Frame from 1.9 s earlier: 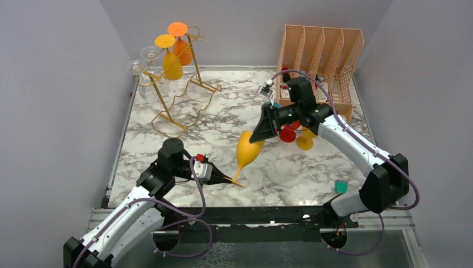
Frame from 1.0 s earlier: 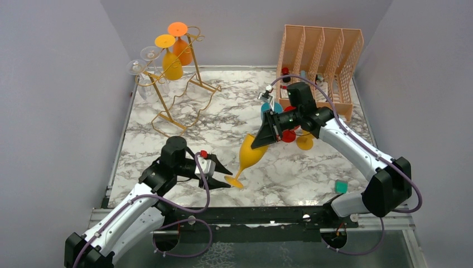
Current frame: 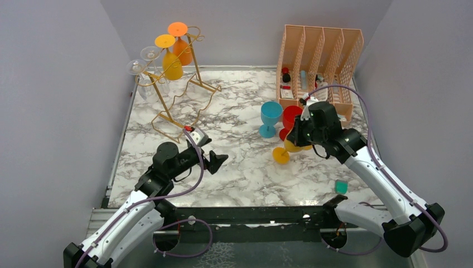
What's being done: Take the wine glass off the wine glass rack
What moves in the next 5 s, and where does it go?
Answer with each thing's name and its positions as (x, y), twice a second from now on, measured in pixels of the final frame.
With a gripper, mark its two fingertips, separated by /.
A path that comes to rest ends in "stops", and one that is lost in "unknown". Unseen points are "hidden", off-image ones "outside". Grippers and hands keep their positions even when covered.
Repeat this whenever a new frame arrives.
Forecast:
yellow wine glass: (293, 147) (304, 150) stops
gold wire glass rack: (180, 85) (180, 85) (180, 85) (180, 85) (180, 85) (180, 85) (180, 85) (180, 85) (181, 85) (189, 85) (202, 86)
clear wine glass: (142, 79) (142, 79) (142, 79) (142, 79) (142, 79) (142, 79) (142, 79) (142, 79) (144, 80) (155, 86) (175, 94)
clear wine glass: (156, 70) (156, 70) (156, 70) (156, 70) (156, 70) (156, 70) (156, 70) (156, 70) (157, 70) (165, 74) (179, 79)
amber wine glass: (170, 58) (170, 58) (170, 58) (170, 58) (170, 58) (170, 58) (170, 58) (170, 58) (171, 58) (175, 61) (184, 65)
robot's left gripper: (213, 140)/(228, 155) (205, 136)/(223, 149) (204, 137)/(222, 149) (202, 137)/(221, 149) (194, 138)/(215, 144) (180, 141)/(201, 139) (174, 136)/(195, 132) (174, 130)/(194, 129) (183, 129)/(203, 130) (197, 133)/(214, 134) (220, 137)/(236, 140)
robot's right gripper: (288, 137)/(289, 137) (299, 141)/(300, 141) (301, 141)/(302, 141) (299, 142)/(300, 142) (296, 143)/(299, 143) (293, 144)/(301, 144) (286, 138)/(302, 136) (288, 135)/(304, 132) stops

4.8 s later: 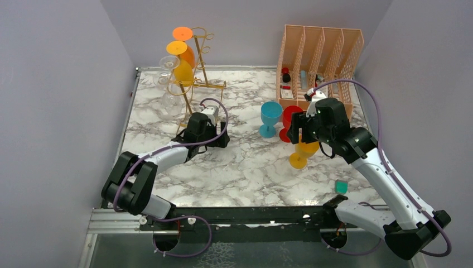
gold wire glass rack: (198, 86) (208, 87) stops
clear wine glass: (169, 93) (188, 96) (189, 97) (189, 97) (189, 97) (189, 97) (189, 97) (189, 97) (189, 97) (186, 94) (182, 92)
clear wine glass: (174, 78) (188, 81) stops
amber wine glass: (181, 64) (190, 67) stops
robot's left gripper: (213, 136)/(229, 138) (231, 138)/(247, 142) (229, 136)/(246, 142) (220, 147)/(236, 156) (207, 116)/(227, 125) (171, 82)/(197, 86) (153, 81)/(169, 77) (168, 82)/(175, 79) (176, 82)/(181, 80) (177, 78)/(178, 78) (177, 77)/(178, 77)

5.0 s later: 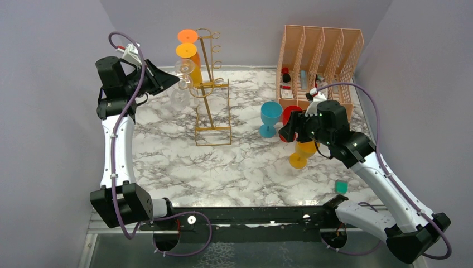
gold wire glass rack: (210, 87) (209, 87) (208, 87) (206, 87) (204, 87) (203, 88) stops
clear wine glass: (182, 92) (180, 90) (178, 89) (176, 88) (174, 88) (169, 87) (165, 85) (162, 86) (166, 116) (178, 145) (209, 158)
robot's left gripper: (177, 77)/(178, 77) (177, 76)/(177, 75) (177, 73)/(177, 73) (175, 70)/(175, 70) (173, 73)/(174, 73) (170, 72)/(170, 71) (166, 72)/(167, 72) (158, 69)/(159, 68) (147, 97)/(148, 96) (184, 135)/(185, 134) (207, 149)/(208, 149)
robot's right gripper: (280, 131)/(295, 129) (280, 131)/(295, 129) (280, 131)/(295, 129) (280, 131)/(295, 129) (280, 131)/(295, 129) (280, 130)/(295, 128) (280, 130)/(295, 128) (280, 130)/(295, 128) (279, 130)/(293, 127) (275, 130)/(288, 127) (266, 136)/(275, 132)

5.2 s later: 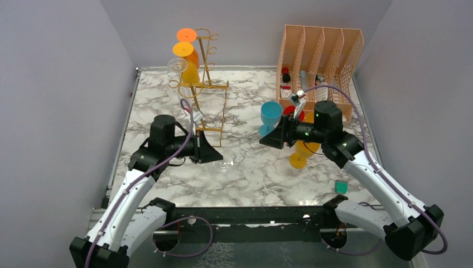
clear wine glass: (220, 160) (234, 157) (238, 154) (242, 151) (244, 150) (245, 152) (246, 155) (246, 158) (248, 162) (249, 166) (251, 167)
robot's left gripper: (222, 155)/(222, 156) (241, 150)/(241, 151) (245, 148)/(245, 148) (239, 149)/(245, 153) (244, 154)/(246, 155) (245, 161)/(245, 161) (240, 172)/(240, 173) (236, 182)/(236, 183) (234, 184)/(234, 185) stops
robot's right gripper: (260, 141)/(267, 137) (255, 156)/(256, 152) (251, 157)/(251, 156) (251, 154)/(251, 154) (251, 153)/(251, 153) (252, 153)/(253, 151) (262, 135)/(270, 130) (257, 132)/(265, 129) (253, 138)/(259, 134) (254, 147)/(254, 146) (257, 150)/(257, 149)

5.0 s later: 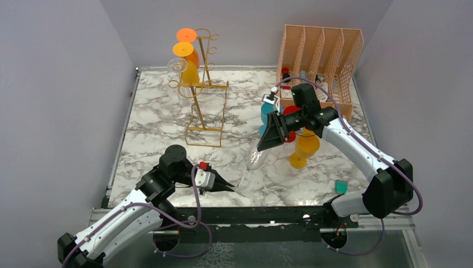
clear wine glass: (251, 167) (252, 168) (252, 168) (257, 162) (264, 155) (276, 146) (279, 144) stops
robot's left gripper: (235, 187)/(235, 187) (235, 187)/(235, 187) (235, 183)/(234, 188) (234, 172)/(233, 191) (230, 159)/(235, 183) (221, 147)/(235, 162) (216, 145)/(232, 156) (213, 147)/(231, 157) stops
robot's right gripper: (257, 149)/(257, 149) (259, 152)/(259, 152) (259, 152)/(259, 152) (257, 152)/(257, 152) (261, 145)/(262, 145) (270, 141)/(271, 140) (274, 141)/(275, 140) stops

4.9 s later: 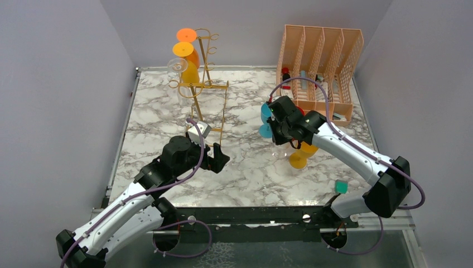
robot's left gripper: (211, 148)/(229, 157) (209, 148)/(228, 156) (206, 149)/(226, 156) (199, 154)/(219, 152) (181, 157)/(199, 146) (150, 138)/(165, 121) (135, 82)/(150, 68) (154, 65)/(163, 56) (167, 65)/(173, 60) stops
robot's right gripper: (275, 139)/(277, 139) (275, 140)/(279, 139) (272, 139)/(280, 136) (267, 132)/(279, 128) (265, 129)/(281, 123) (269, 129)/(287, 121) (269, 131)/(287, 124) stops

